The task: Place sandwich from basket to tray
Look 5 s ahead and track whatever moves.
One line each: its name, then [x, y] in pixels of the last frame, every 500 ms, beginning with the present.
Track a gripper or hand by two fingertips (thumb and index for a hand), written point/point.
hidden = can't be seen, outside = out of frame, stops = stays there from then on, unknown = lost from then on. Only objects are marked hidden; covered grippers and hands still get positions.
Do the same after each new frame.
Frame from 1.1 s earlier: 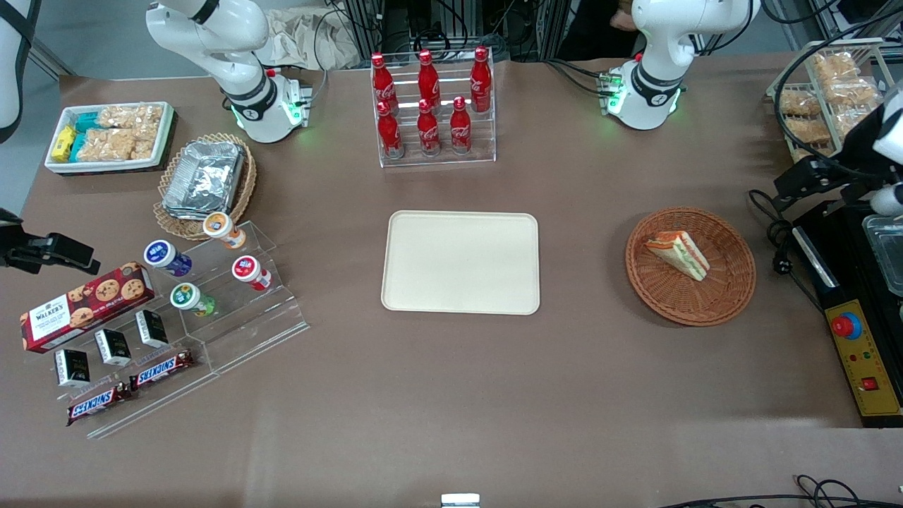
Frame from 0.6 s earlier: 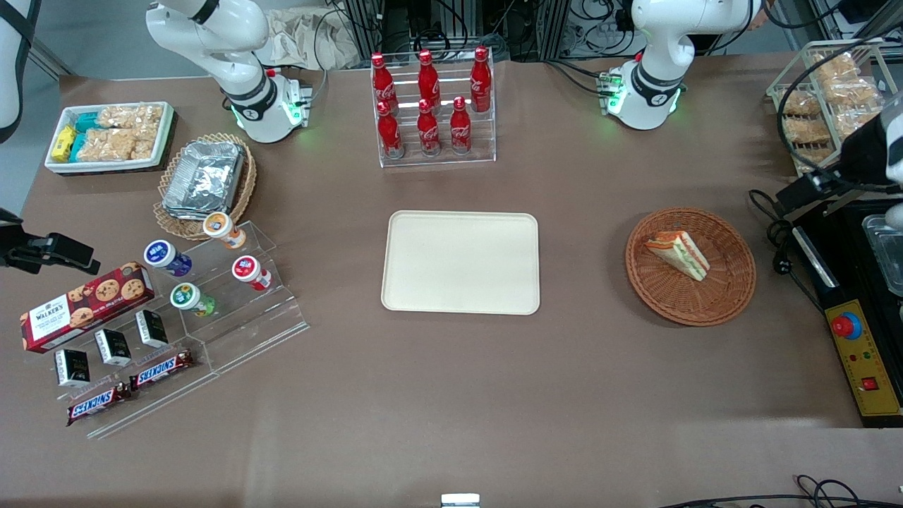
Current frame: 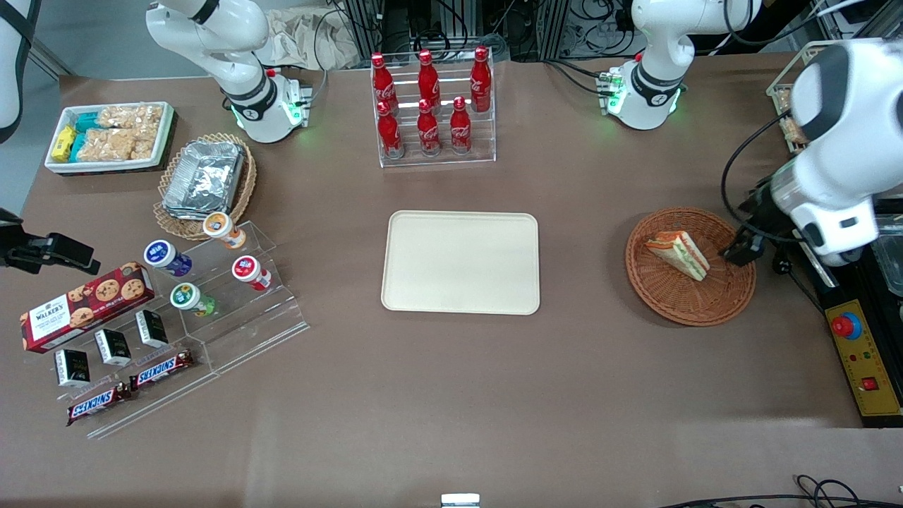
wrapped triangular sandwich: [679, 254] [679, 254] [679, 254] [679, 254] [682, 252] [691, 247] [650, 238] [607, 230] [565, 221] [544, 238] [526, 258]
human hand on the left: outside outside outside outside outside outside outside outside [340, 58]/[333, 66] [391, 41]/[385, 49] [447, 23]/[441, 31]
human hand on the right: outside outside outside outside [559, 30]/[566, 44] [540, 28]/[545, 42] [513, 23]/[519, 36] [486, 17]/[493, 29] [459, 12]/[468, 22] outside outside
gripper: [726, 255]/[743, 214] [700, 261]/[707, 222] [685, 259]/[691, 224] [677, 252]/[686, 220] [676, 254]/[684, 230] [685, 249]/[691, 238] [705, 227]/[712, 218] [641, 188]/[654, 184] [559, 189]/[571, 189] [521, 224]/[531, 225] [510, 243]/[520, 245]

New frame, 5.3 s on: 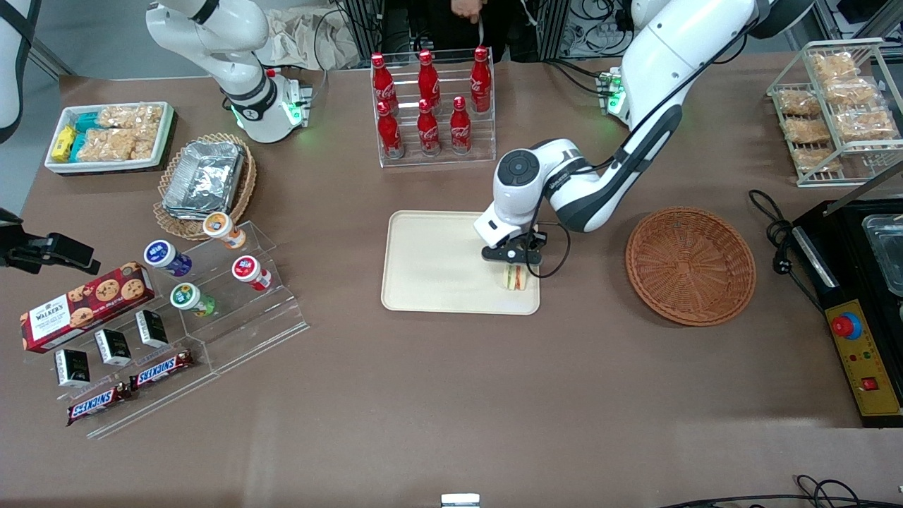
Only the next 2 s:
human hand on the left: [476, 14]/[470, 21] [492, 16]/[486, 24] [509, 19]/[501, 28] [525, 21]/[517, 31] [534, 11]/[525, 18]
gripper: [510, 249]/[519, 250] [500, 252]/[529, 255] [500, 261]/[542, 257] [585, 236]/[635, 218] [755, 161]/[817, 156]

